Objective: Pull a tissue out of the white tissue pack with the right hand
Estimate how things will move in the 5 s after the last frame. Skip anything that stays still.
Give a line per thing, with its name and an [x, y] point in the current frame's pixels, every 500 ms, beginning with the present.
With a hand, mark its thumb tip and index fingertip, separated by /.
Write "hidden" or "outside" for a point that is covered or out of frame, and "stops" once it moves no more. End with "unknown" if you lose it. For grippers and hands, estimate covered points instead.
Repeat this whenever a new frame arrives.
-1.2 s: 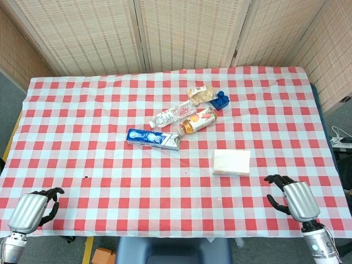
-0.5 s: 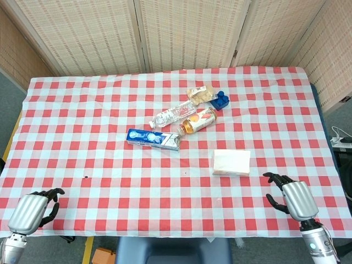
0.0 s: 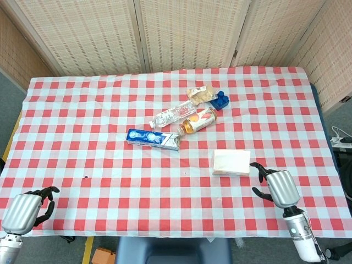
white tissue: [232, 161] [232, 161] [232, 161] [232, 161] [232, 161] [234, 163] [236, 165] [236, 165] [240, 163] [252, 167] [266, 175]
right hand: [253, 188]/[250, 164] [243, 181]/[238, 158] [234, 178]/[229, 156] [233, 172]/[230, 160] [234, 170]/[232, 162] [238, 167]/[235, 163] [239, 164]/[236, 160] [242, 160]/[238, 156] [251, 155]/[247, 150] [267, 161]/[263, 156] [283, 171]/[279, 167]

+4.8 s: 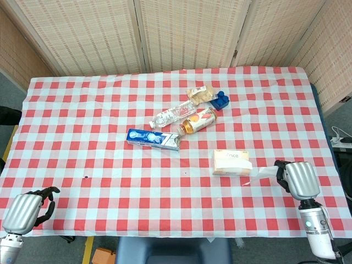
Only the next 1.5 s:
white tissue: [262, 174] [271, 178] [259, 178] [255, 182]
right hand: [279, 169]/[276, 165] [288, 174]/[284, 169] [278, 183]/[281, 166] [277, 184]/[281, 161]

